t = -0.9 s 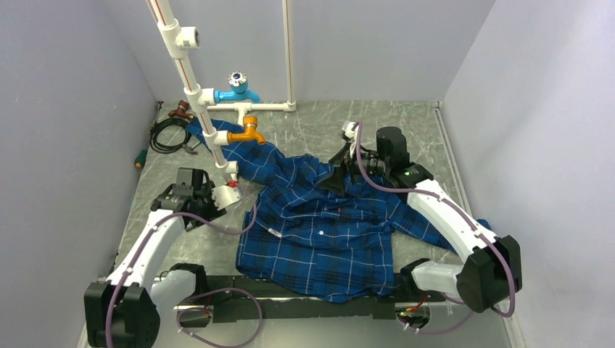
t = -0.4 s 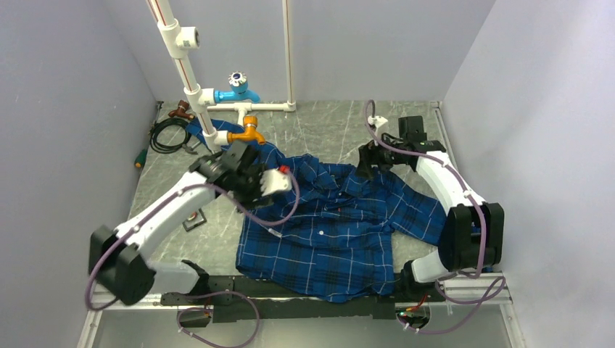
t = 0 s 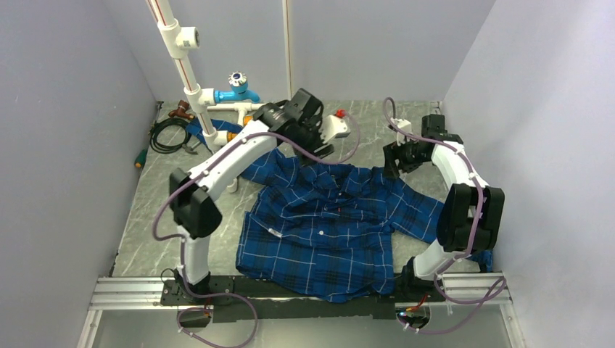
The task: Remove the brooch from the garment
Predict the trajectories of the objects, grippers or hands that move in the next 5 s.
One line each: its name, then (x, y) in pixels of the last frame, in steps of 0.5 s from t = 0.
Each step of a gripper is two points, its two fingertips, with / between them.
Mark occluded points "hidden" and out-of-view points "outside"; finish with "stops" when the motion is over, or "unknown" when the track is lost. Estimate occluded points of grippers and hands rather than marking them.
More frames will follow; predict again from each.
blue plaid shirt: (327, 221) (327, 221) (327, 221) (327, 221) (327, 221) (327, 221) (330, 212) stops
robot's left gripper: (309, 146)/(315, 164) (319, 155)/(323, 167) (318, 156)/(322, 170) (303, 167)/(306, 185) (302, 169)/(305, 187) (302, 169)/(306, 187) (296, 141)/(303, 161) (297, 130)/(303, 146) (306, 124)/(310, 138) (303, 126)/(306, 141) (291, 127)/(296, 141)
robot's right gripper: (383, 175)/(396, 168) (393, 181)/(399, 179) (388, 170)/(396, 166) (348, 167)/(354, 162) (348, 169)/(353, 166) (350, 171)/(350, 171) (364, 134)/(364, 134) (384, 132)/(384, 132) stops

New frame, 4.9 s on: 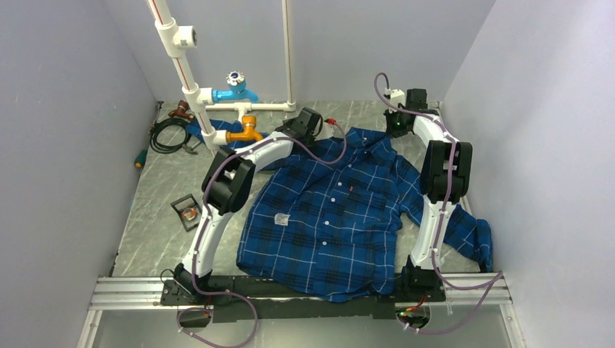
robot's left gripper: (290, 125)/(294, 140) (297, 131)/(301, 144) (285, 126)/(288, 139) (280, 122)/(284, 137) (301, 112)/(307, 131) (309, 150)/(315, 166) (297, 158)/(303, 171) (284, 140)/(292, 155) (295, 137)/(304, 159) (294, 162)/(299, 189) (236, 175)/(252, 199)
robot's right gripper: (387, 135)/(387, 135) (387, 134)/(387, 134) (385, 133)/(385, 133) (378, 133)/(387, 130) (394, 126)/(409, 121) (406, 180)/(413, 179) (406, 180)/(409, 179) (407, 163)/(415, 160) (402, 149)/(421, 143) (395, 146)/(415, 135) (382, 186)/(404, 169)

